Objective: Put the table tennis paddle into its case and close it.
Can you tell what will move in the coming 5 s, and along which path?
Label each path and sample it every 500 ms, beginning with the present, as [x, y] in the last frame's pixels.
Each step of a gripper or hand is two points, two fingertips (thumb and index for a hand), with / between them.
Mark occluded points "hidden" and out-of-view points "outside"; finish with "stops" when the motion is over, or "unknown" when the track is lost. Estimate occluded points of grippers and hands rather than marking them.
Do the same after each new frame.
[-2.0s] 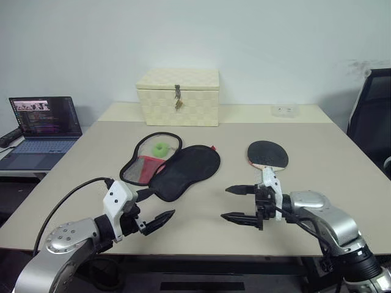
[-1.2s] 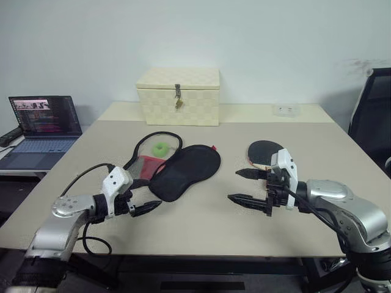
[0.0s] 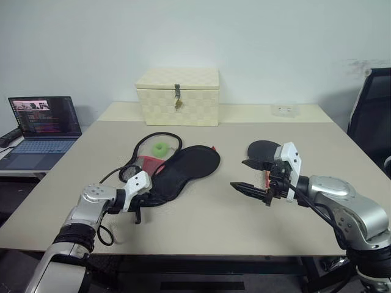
black and red paddle case: [170, 165] [183, 169] [178, 168] [178, 168] [179, 168] [175, 168] [186, 168] [204, 169] stops
green ring zipper pull: [160, 150] [166, 148] [161, 149] [160, 150] [161, 149] [158, 150] [166, 151] [182, 151] stops
left gripper: [164, 197]/[167, 201] [209, 194]/[211, 198] [225, 189]/[227, 198] [161, 165]/[172, 178] [141, 165]/[154, 177] [143, 165]/[155, 177] [151, 163]/[163, 175] [163, 161]/[174, 174] [168, 161]/[179, 174] [173, 161]/[183, 174] [177, 157]/[187, 171]
right gripper: [241, 162]/[230, 183] [248, 161]/[236, 182] [250, 167]/[239, 189] [243, 172]/[230, 186] [216, 178]/[203, 189] [202, 177]/[195, 186] [211, 178]/[208, 182] [229, 179]/[226, 183] [245, 169]/[237, 178] [267, 155]/[256, 169] [264, 156]/[259, 171]

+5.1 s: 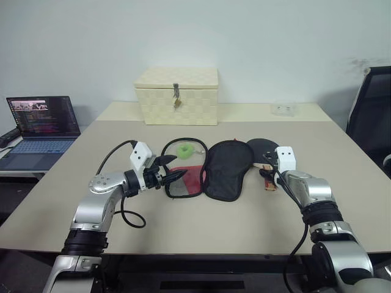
table tennis paddle: [265, 159] [265, 158] [290, 155] [242, 155] [234, 159] [232, 161] stops
left gripper: [178, 157]/[188, 170] [173, 159]/[184, 172] [173, 159]/[183, 172] [167, 158]/[178, 171] [165, 157]/[176, 171] [164, 157]/[175, 171] [164, 160]/[174, 174] stops
right gripper: [263, 156]/[259, 171] [266, 165]/[265, 172] [294, 164]/[291, 169] [246, 166]/[243, 171] [237, 168]/[234, 173] [237, 161]/[231, 171] [246, 167]/[235, 178] [256, 183]/[240, 191] [243, 189]/[229, 199] [230, 186]/[216, 197] [234, 186]/[220, 198]

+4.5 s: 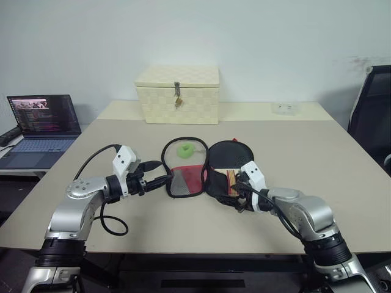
black and red paddle case: [208, 168] [208, 168] [208, 168] [208, 168] [208, 168] [212, 167] [225, 163] [228, 167] stops
left gripper: [164, 162]/[174, 176] [164, 162]/[174, 176] [164, 162]/[174, 175] [160, 165]/[168, 176] [149, 175]/[151, 177] [180, 168]/[182, 171] [212, 147]/[214, 149] [215, 150]/[217, 153] [182, 155]/[183, 158] [177, 157]/[178, 159] [174, 156]/[176, 158]
right gripper: [230, 186]/[216, 197] [234, 186]/[220, 198] [238, 185]/[224, 198] [242, 179]/[228, 194] [245, 159]/[234, 177] [252, 166]/[240, 185] [263, 165]/[250, 182] [265, 166]/[250, 177] [254, 168]/[240, 175] [251, 164]/[238, 177] [254, 172]/[237, 175]

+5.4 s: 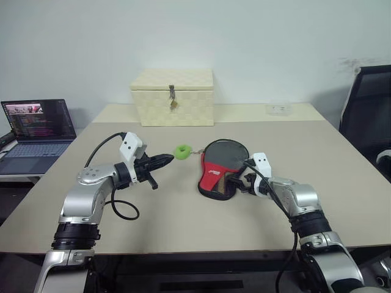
table tennis paddle: [224, 164] [215, 164] [209, 166] [204, 176] [213, 190] [217, 196] [218, 197] stops
black and red paddle case: [223, 168] [213, 168] [208, 170] [204, 179] [213, 195] [218, 202] stops
green ring zipper pull: [183, 152] [174, 153] [171, 154] [173, 155] [180, 160] [183, 163] stops
left gripper: [173, 155]/[174, 157] [173, 155]/[175, 157] [173, 160]/[174, 162] [173, 178]/[174, 181] [176, 186]/[178, 189] [178, 189]/[180, 191] [178, 190]/[179, 193] [176, 187]/[178, 189] [168, 160]/[171, 162] [177, 159]/[187, 167] [181, 163]/[192, 172]
right gripper: [244, 176]/[227, 179] [226, 174]/[215, 178] [214, 177]/[210, 180] [212, 189]/[209, 193] [223, 205]/[220, 209] [230, 211]/[227, 215] [241, 204]/[228, 217] [232, 185]/[218, 200] [211, 193]/[196, 211] [205, 193]/[191, 211] [207, 193]/[192, 211]

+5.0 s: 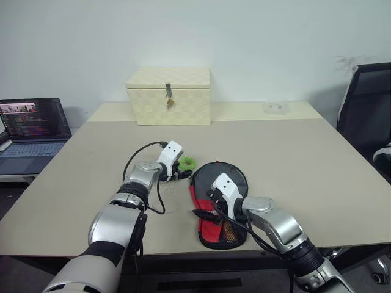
black and red paddle case: [219, 204] [218, 204] [218, 204] [219, 204] [222, 206] [223, 206] [223, 207] [222, 207] [223, 207] stops
green ring zipper pull: [186, 164] [186, 164] [186, 151] hidden [218, 149] [235, 155] [251, 163] [263, 167] hidden [257, 175] [254, 174]
left gripper: [181, 163]/[192, 172] [182, 165]/[187, 169] [182, 154]/[186, 156] [196, 152]/[200, 155] [215, 153]/[218, 155] [232, 156]/[235, 159] [247, 161]/[249, 165] [255, 161]/[258, 166] [230, 150]/[238, 160] [212, 148]/[222, 161] [214, 165]/[221, 179]
right gripper: [207, 193]/[192, 211] [208, 190]/[194, 208] [210, 195]/[200, 214] [214, 207]/[201, 224] [216, 214]/[204, 229] [217, 216]/[204, 231] [216, 216]/[203, 231] [216, 212]/[203, 228] [223, 191]/[210, 209] [247, 165]/[234, 184] [249, 168]/[242, 183]
human hand: outside outside outside outside [9, 104]/[15, 103] [13, 116]/[25, 113] [10, 133]/[21, 132] [3, 147]/[8, 146] outside outside outside

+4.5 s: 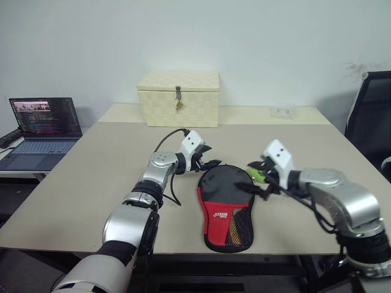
table tennis paddle: [227, 201] [225, 201] [223, 200] [223, 200] [229, 201] [231, 204] [233, 208] [229, 207] [227, 206] [226, 206] [217, 205]
black and red paddle case: [227, 207] [225, 207] [223, 207] [223, 207] [229, 208] [230, 211] [231, 215] [227, 215] [225, 214] [224, 214] [216, 213]
green ring zipper pull: [257, 175] [254, 174] [250, 174] [250, 174] [273, 184] [277, 208] [279, 233] [268, 239] [266, 239] [266, 238] [258, 235]
left gripper: [212, 148]/[222, 161] [214, 165]/[221, 179] [216, 183]/[221, 197] [218, 186]/[222, 201] [223, 187]/[227, 202] [228, 187]/[233, 202] [232, 187]/[238, 203] [227, 184]/[232, 198] [190, 179]/[197, 192] [184, 184]/[193, 197] [184, 184]/[194, 197]
right gripper: [247, 165]/[234, 184] [249, 168]/[242, 183] [252, 171]/[249, 183] [252, 175]/[250, 179] [277, 184]/[275, 189] [281, 210]/[279, 215] [282, 237]/[279, 242] [272, 220]/[269, 237] [257, 180]/[248, 186] [254, 179]/[246, 185] [240, 175]/[237, 178]

